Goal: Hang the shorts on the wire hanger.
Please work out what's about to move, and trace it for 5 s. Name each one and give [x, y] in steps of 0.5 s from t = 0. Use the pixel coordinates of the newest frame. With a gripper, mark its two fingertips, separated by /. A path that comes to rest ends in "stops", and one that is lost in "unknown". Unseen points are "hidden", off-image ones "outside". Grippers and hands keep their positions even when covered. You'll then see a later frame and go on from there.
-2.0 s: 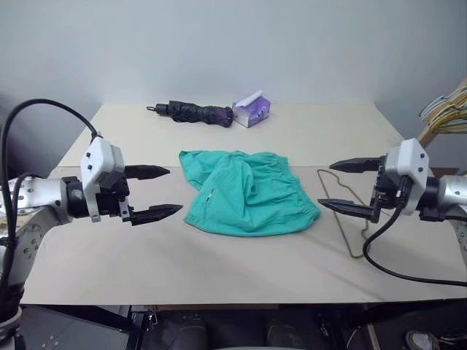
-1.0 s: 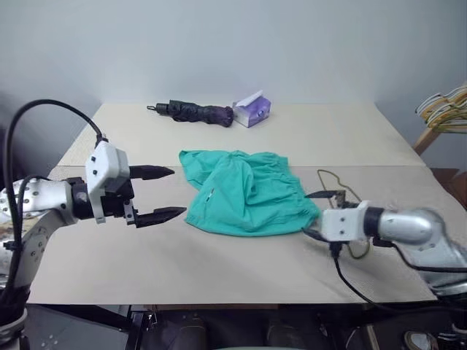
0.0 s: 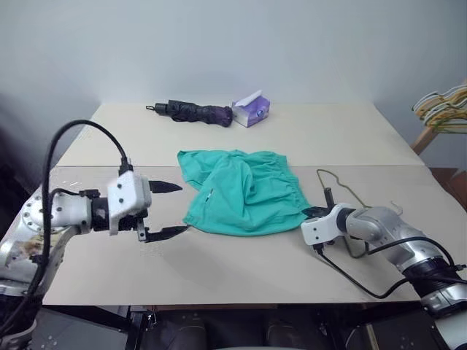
teal shorts: [246, 194] [242, 192] [242, 192] [238, 198] [236, 200] [247, 47] [233, 144] [225, 190] [217, 209] [225, 220] [227, 219]
olive green wire hanger: [348, 211] [348, 211] [347, 214] [345, 211] [344, 211] [348, 209] [336, 203] [325, 202] [328, 201] [336, 200] [340, 201]
left gripper: [182, 189]/[189, 227] [196, 209]/[191, 240] [202, 204]/[202, 214] [177, 229]/[177, 233] [182, 192]/[182, 196] outside [171, 130]/[170, 134] [155, 238]/[153, 244] [161, 284]/[158, 290] [174, 274]/[161, 306] [192, 198]/[190, 241]
right gripper: [301, 211]/[304, 217] [298, 207]/[301, 211] [298, 204]/[300, 209] [301, 219]/[304, 225] [291, 187]/[293, 192] [311, 18]/[313, 22] [303, 136]/[303, 141] [280, 211]/[283, 217] [287, 224]/[290, 229] [298, 229]/[304, 255] [340, 211]/[325, 237]

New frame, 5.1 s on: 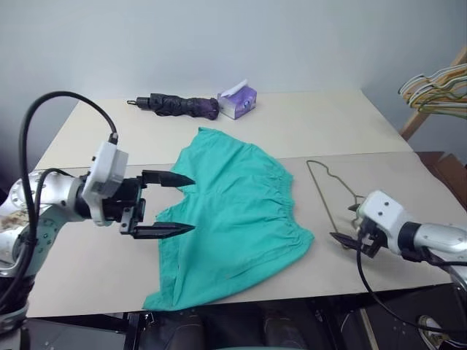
teal shorts: [228, 219] [226, 220] [224, 221] [222, 222] [203, 232] [200, 232] [202, 232] [205, 231] stops
olive green wire hanger: [341, 201] [332, 186] [321, 167] [310, 147] [285, 155] [281, 149] [275, 151] [272, 164] [269, 174] [274, 180] [278, 187]
left gripper: [196, 183]/[196, 227] [204, 163]/[208, 203] [211, 139]/[219, 174] [217, 115]/[231, 146] [235, 172]/[241, 196] [239, 186]/[242, 194] [234, 188]/[235, 192] [226, 188]/[226, 192] [219, 188]/[220, 192] [216, 178]/[216, 191] [212, 167]/[213, 190]
right gripper: [348, 208]/[329, 233] [353, 202]/[341, 210] [355, 177]/[349, 184] [358, 152]/[357, 157] [333, 147]/[332, 152] [331, 138]/[330, 143] [324, 144]/[322, 157] [316, 163]/[314, 187] [307, 181]/[305, 211] [311, 201]/[308, 218] [314, 220]/[312, 225]

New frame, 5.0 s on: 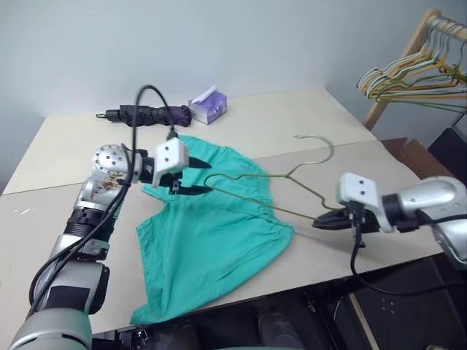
teal shorts: [208, 230] [212, 227] [220, 225] [221, 224] [222, 223] [223, 223] [225, 223] [219, 225] [206, 234] [199, 241] [197, 242]
olive green wire hanger: [278, 187] [329, 200] [332, 202] [327, 203] [319, 201] [311, 196] [302, 191] [288, 171] [261, 170] [248, 176] [244, 176]
left gripper: [212, 167]/[213, 190] [190, 172]/[194, 203] [201, 169]/[203, 202] [200, 170]/[202, 204] [199, 171]/[202, 205] [198, 172]/[202, 206] [198, 172]/[201, 207] [200, 150]/[201, 187] [213, 149]/[205, 184] [214, 164]/[206, 192] [203, 175]/[200, 195]
right gripper: [314, 220]/[312, 225] [342, 251]/[340, 254] [332, 247]/[331, 250] [330, 250]/[329, 253] [324, 247]/[324, 250] [316, 240]/[316, 243] [308, 234]/[307, 237] [309, 213]/[308, 216] [300, 207]/[298, 210] [291, 211]/[289, 214] [302, 196]/[295, 206]

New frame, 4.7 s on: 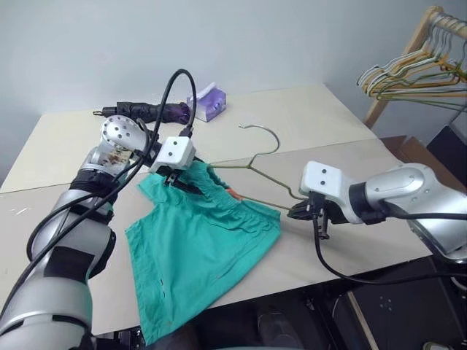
teal shorts: [198, 242] [196, 241] [194, 241] [195, 239] [197, 238] [202, 236] [218, 236] [221, 239] [223, 238] [238, 228] [244, 224]
olive green wire hanger: [246, 176] [242, 175] [239, 175] [237, 163] [238, 157] [230, 163] [223, 179] [217, 188] [217, 190] [230, 176] [237, 169]
left gripper: [209, 168]/[204, 194] [199, 179]/[197, 195] [190, 190]/[190, 196] [187, 185]/[189, 189] [188, 181]/[190, 185] [187, 185]/[188, 190] [178, 193]/[180, 198] [173, 195]/[174, 200] [174, 198]/[175, 202] [187, 186]/[188, 190] [194, 182]/[195, 186]
right gripper: [289, 211]/[287, 215] [311, 186]/[300, 199] [332, 161]/[313, 183] [317, 196]/[299, 213] [271, 215]/[263, 224] [271, 212]/[269, 215] [284, 203]/[282, 206] [289, 207]/[287, 210] [293, 198]/[290, 203] [306, 161]/[294, 183] [301, 161]/[291, 181]

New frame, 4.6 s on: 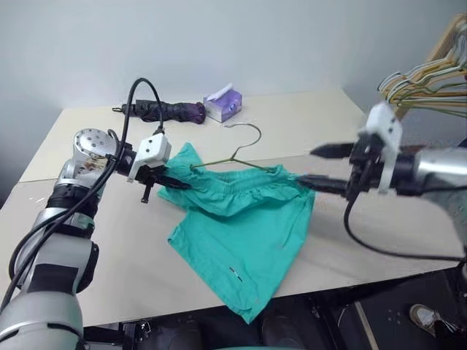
teal shorts: [242, 225] [245, 223] [249, 221] [263, 223] [295, 226] [326, 229] [390, 206] [414, 199] [420, 204] [421, 207] [420, 211]
olive green wire hanger: [233, 173] [238, 168] [244, 163] [272, 164] [331, 173] [390, 182] [449, 144] hidden hidden hidden hidden
left gripper: [190, 183]/[191, 187] [195, 182]/[196, 186] [199, 181]/[200, 185] [212, 166]/[215, 174] [230, 128]/[239, 147] [249, 90]/[264, 119] [247, 77]/[264, 108] [245, 76]/[262, 108] stops
right gripper: [309, 152]/[296, 179] [299, 164]/[290, 182] [289, 175]/[285, 184] [304, 190]/[301, 195] [345, 208]/[343, 213] [387, 227]/[385, 232] [446, 194]/[445, 199] outside outside outside outside

